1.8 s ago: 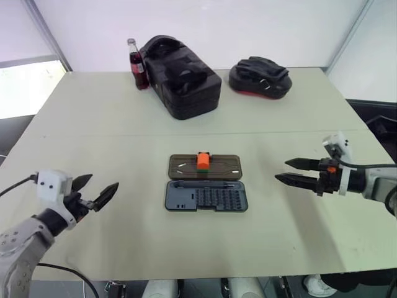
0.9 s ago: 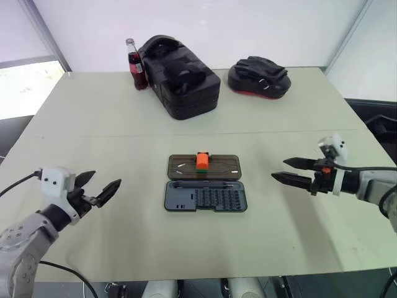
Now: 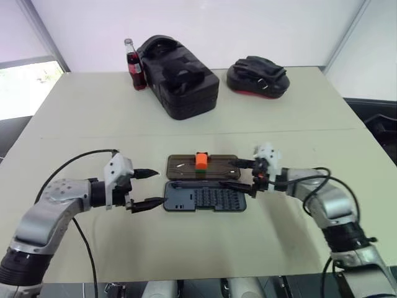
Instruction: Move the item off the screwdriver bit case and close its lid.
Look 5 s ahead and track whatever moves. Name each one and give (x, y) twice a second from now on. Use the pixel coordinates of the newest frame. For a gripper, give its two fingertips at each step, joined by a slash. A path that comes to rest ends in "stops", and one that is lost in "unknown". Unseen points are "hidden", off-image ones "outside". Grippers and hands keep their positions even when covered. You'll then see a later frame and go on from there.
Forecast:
orange and green toy block: (202, 163) (202, 163) (200, 163) (253, 141) (298, 132) (310, 136) (319, 138) stops
left gripper: (159, 173)/(168, 199) (149, 170)/(161, 194) (148, 170)/(161, 194) (157, 159)/(171, 184) (171, 151)/(184, 177) (171, 154)/(182, 180) (161, 148)/(174, 169) (157, 139)/(171, 157) (169, 144)/(181, 165) (175, 147)/(185, 171) (181, 165)/(186, 183)
right gripper: (228, 162)/(219, 183) (207, 157)/(201, 176) (202, 159)/(195, 169) (255, 139)/(247, 146) (298, 131)/(289, 135) (308, 129)/(298, 136) (316, 109)/(298, 119) (271, 134)/(256, 150) (250, 151)/(239, 170) (248, 145)/(235, 164) (245, 141)/(233, 161)

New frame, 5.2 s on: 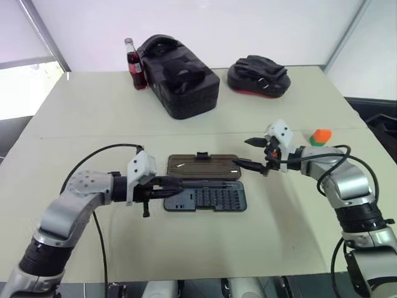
screwdriver bit case with hinged lid: (205, 183) (205, 183) (205, 183) (199, 180) (199, 183) (212, 202) (214, 207) (212, 205) (210, 200) stops
left gripper: (182, 181)/(184, 190) (182, 197)/(183, 199) (179, 187)/(180, 189) (176, 188)/(176, 191) (173, 189)/(173, 191) (171, 184)/(171, 186) (172, 181)/(172, 183) (173, 180)/(173, 182) (173, 179)/(173, 182) (177, 208)/(177, 210) (181, 219)/(182, 222)
right gripper: (244, 141)/(232, 161) (239, 137)/(228, 158) (238, 142)/(228, 161) (227, 149)/(223, 158) (223, 156)/(221, 159) (228, 169)/(228, 172) (226, 171)/(225, 174) (225, 163)/(225, 175) (225, 150)/(226, 176) (231, 138)/(227, 161) (231, 140)/(226, 163)

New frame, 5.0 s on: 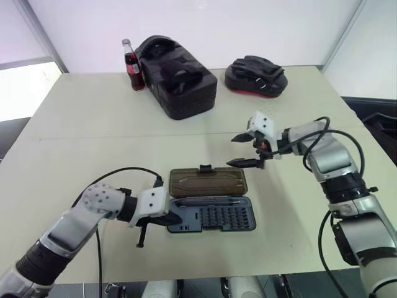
screwdriver bit case with hinged lid: (210, 200) (210, 200) (212, 197) (215, 189) (214, 186) (214, 185) (212, 184) (212, 187) (213, 189) (215, 197) (216, 202)
left gripper: (181, 219)/(182, 222) (182, 218)/(183, 221) (183, 216)/(183, 218) (184, 210)/(184, 212) (176, 177)/(177, 179) (160, 143)/(160, 145) (187, 161)/(187, 163) (189, 161)/(190, 163) (203, 163)/(203, 165) (200, 163)/(201, 165) (207, 164)/(207, 166)
right gripper: (231, 140)/(226, 163) (225, 157)/(223, 172) (224, 162)/(224, 165) (228, 155)/(228, 157) (231, 153)/(231, 155) (231, 153)/(230, 156) (230, 152)/(229, 155) (230, 138)/(226, 164) (245, 125)/(240, 149) (240, 159)/(236, 176) (230, 197)/(229, 204)

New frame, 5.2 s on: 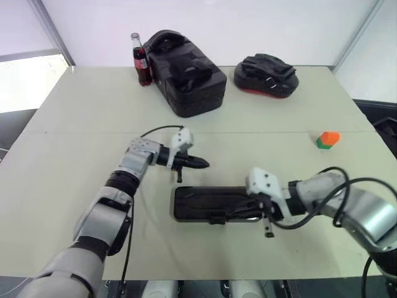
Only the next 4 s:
left gripper: (209, 164)/(209, 166) (218, 176)/(218, 177) (223, 178)/(223, 180) (223, 182)/(223, 183) (223, 184)/(221, 186) (220, 186)/(219, 188) (217, 187)/(216, 189) (223, 186)/(222, 187) (238, 179)/(237, 182)
right gripper: (226, 212)/(226, 215) (214, 218)/(214, 221) (215, 225)/(215, 228) (214, 223)/(213, 227) (210, 221)/(209, 224) (208, 222)/(207, 225) (207, 223)/(206, 226) (207, 220)/(207, 223) (212, 214)/(211, 217)

